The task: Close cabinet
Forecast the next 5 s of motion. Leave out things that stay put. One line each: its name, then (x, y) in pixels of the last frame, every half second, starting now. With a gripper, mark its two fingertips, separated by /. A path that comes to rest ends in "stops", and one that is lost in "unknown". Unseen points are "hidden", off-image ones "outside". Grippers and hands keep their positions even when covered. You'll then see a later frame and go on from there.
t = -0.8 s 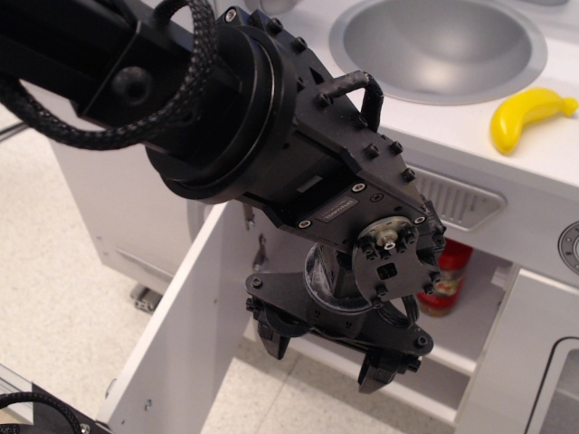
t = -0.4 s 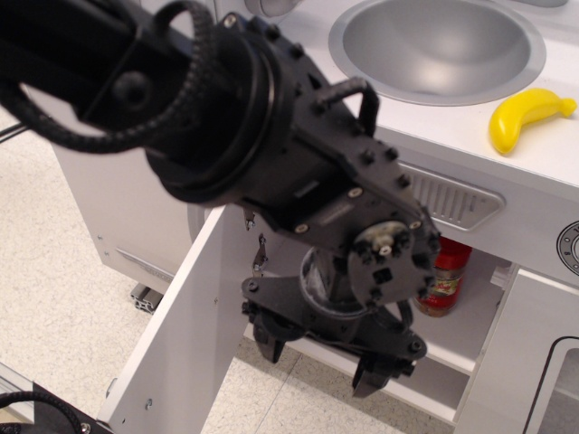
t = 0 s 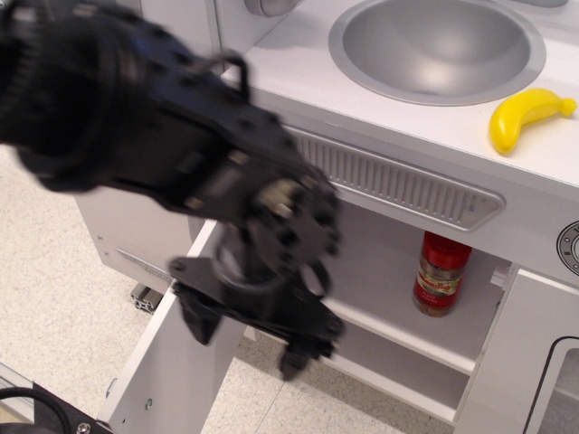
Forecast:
white cabinet door: (185, 342) (185, 342) (185, 342) (208, 348) (252, 352) (302, 338) (316, 332) (322, 329) (327, 326) (332, 324) (345, 313)
black robot gripper: (204, 344)/(287, 380) (140, 315)/(218, 345) (138, 318)/(212, 345) (168, 332)/(243, 358) (222, 348)/(302, 371) (299, 365)/(384, 382) (293, 369)/(374, 393) (266, 371)/(341, 405) (238, 373)/(308, 416) (270, 349)/(334, 392) (313, 329)/(380, 363)

